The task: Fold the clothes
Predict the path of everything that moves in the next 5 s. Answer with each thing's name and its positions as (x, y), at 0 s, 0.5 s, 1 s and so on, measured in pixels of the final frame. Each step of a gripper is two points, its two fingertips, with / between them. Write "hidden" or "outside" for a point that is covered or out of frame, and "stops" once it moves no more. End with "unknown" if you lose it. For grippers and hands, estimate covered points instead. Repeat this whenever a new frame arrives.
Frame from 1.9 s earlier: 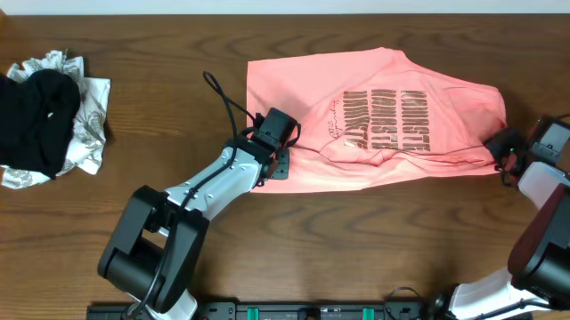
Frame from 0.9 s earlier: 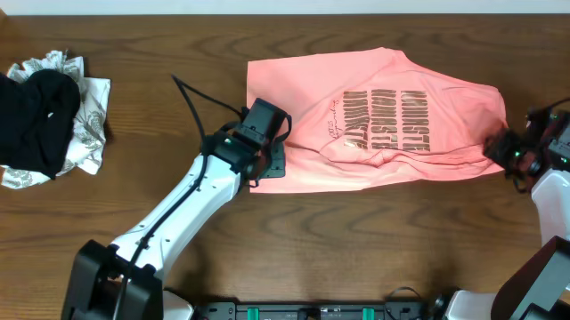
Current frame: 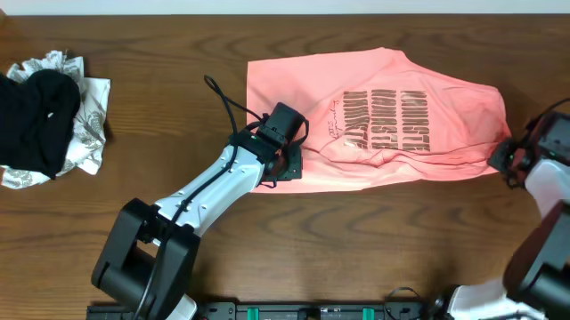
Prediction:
pink printed t-shirt: (368, 124) (368, 124) (368, 124) (364, 126) (357, 128) (350, 132) (344, 135) stops
robot's left gripper: (289, 168)/(289, 168) (283, 166)/(284, 166) (281, 172)/(282, 172) (270, 183)/(271, 183) (246, 189)/(247, 189) (235, 195)/(236, 195) (223, 194)/(224, 193) (211, 163)/(235, 157) (199, 157)/(239, 152) (234, 148)/(270, 157) (222, 136)/(264, 133)
robot's right gripper: (507, 158)/(507, 158) (501, 161)/(501, 161) (500, 160)/(500, 160) (496, 162)/(496, 162) (472, 163)/(472, 163) (466, 179)/(466, 179) (479, 186)/(481, 187) (462, 175)/(490, 188) (465, 158)/(501, 175) (447, 144)/(484, 157) (442, 134)/(479, 145)

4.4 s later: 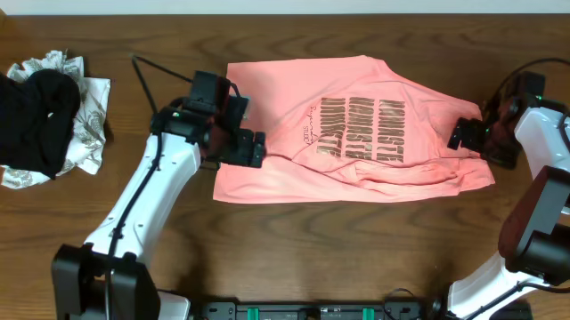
robot's left gripper: (228, 147)/(264, 153) (225, 148)/(263, 147) (220, 103)/(261, 96) (230, 54)/(268, 48) (212, 60)/(249, 59) (214, 70)/(248, 73) (219, 72)/(245, 75) (235, 74)/(253, 78) (236, 75)/(240, 76) (232, 74)/(244, 77) (231, 74)/(245, 77)
robot's right gripper: (450, 145)/(487, 159) (443, 139)/(479, 151) (443, 106)/(480, 115) (437, 71)/(479, 73) (428, 92)/(468, 95) (425, 92)/(465, 95) (427, 92)/(468, 94) (425, 98)/(464, 100) (424, 80)/(454, 77) (373, 50)/(411, 33) (358, 67)/(392, 51)

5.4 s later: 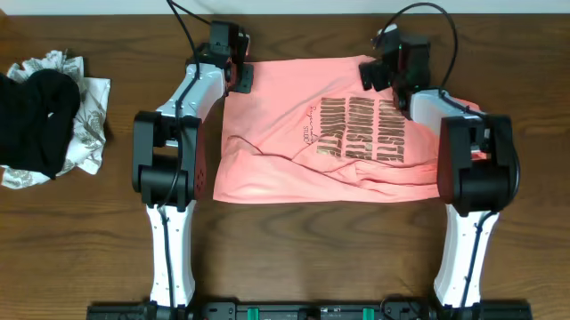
pink printed t-shirt: (344, 135) (344, 135) (344, 135) (345, 134) (345, 133) (345, 137) (347, 143) (349, 148) (350, 152) stops
robot's left gripper: (231, 74)/(245, 77) (230, 74)/(245, 77) (238, 75)/(239, 76) (237, 73)/(238, 73) (233, 64)/(234, 64) (229, 72)/(229, 72) (224, 85)/(224, 86) (226, 103)/(227, 103) (227, 118)/(228, 118) (226, 130)/(227, 129) (226, 147)/(227, 147)
robot's right gripper: (363, 65)/(397, 52) (362, 72)/(390, 61) (369, 71)/(378, 68) (370, 70)/(376, 68) (376, 51)/(378, 50) (377, 80)/(377, 80) (385, 95)/(385, 95) (386, 118)/(386, 118) (384, 133)/(384, 133) (384, 146)/(384, 146) (384, 160)/(384, 160)

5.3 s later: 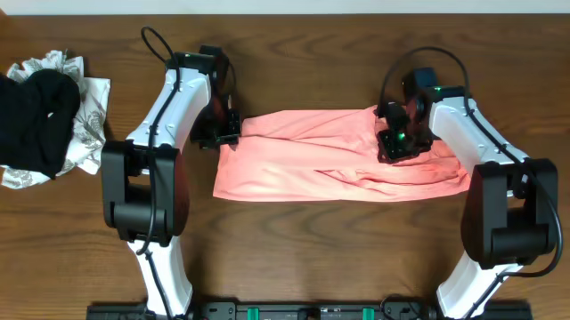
robot's left gripper: (220, 150)/(233, 148) (216, 121)/(239, 118) (242, 127)/(262, 125) (256, 129)/(276, 129) stops
robot's right gripper: (380, 160)/(387, 158) (368, 140)/(397, 132) (392, 118)/(422, 114) (428, 112)/(451, 118) (427, 121)/(442, 127) (439, 135)/(439, 135) (453, 129)/(453, 129) (459, 139)/(459, 139) (450, 161)/(452, 163) (433, 139)/(473, 151) (437, 123)/(476, 132)

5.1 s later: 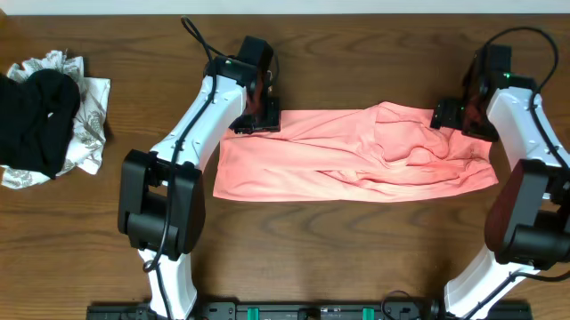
pink printed t-shirt: (354, 155) (354, 155) (354, 155) (354, 155) (354, 155) (357, 155) (354, 155) (333, 151) (315, 148) (314, 147) (326, 149)
robot's left gripper: (257, 127)/(277, 126) (254, 129)/(273, 129) (190, 130)/(228, 125) (209, 149)/(243, 147) (220, 157)/(251, 154) (241, 160)/(267, 158) (247, 166)/(248, 166) (223, 152)/(224, 152) (204, 136)/(205, 137) (207, 131)/(208, 131) (232, 129)/(233, 129)
robot's right gripper: (437, 123)/(475, 133) (429, 130)/(469, 138) (433, 110)/(475, 118) (429, 133)/(470, 142) (424, 140)/(464, 149) (424, 140)/(465, 148) (422, 138)/(462, 147) (419, 132)/(458, 140) (419, 128)/(459, 136) (441, 132)/(483, 143) (456, 134)/(497, 148)

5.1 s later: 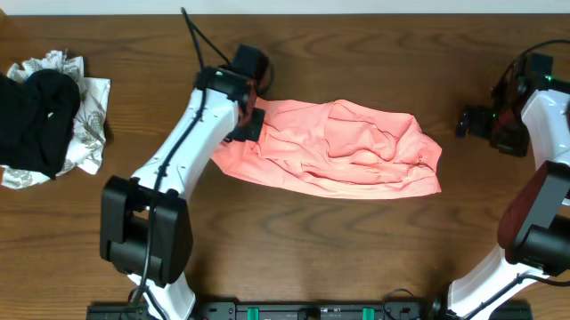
pink printed t-shirt: (330, 149) (339, 150) (345, 150) (347, 151) stops
robot's left gripper: (237, 130)/(238, 130) (261, 133)/(262, 133) (295, 133)/(297, 133) (300, 138)/(304, 139) (302, 136)/(305, 138) (301, 136)/(305, 138) (302, 136)/(305, 138) (310, 131)/(331, 141) (316, 133)/(341, 144) (318, 132)/(319, 133) (328, 129)/(329, 129)

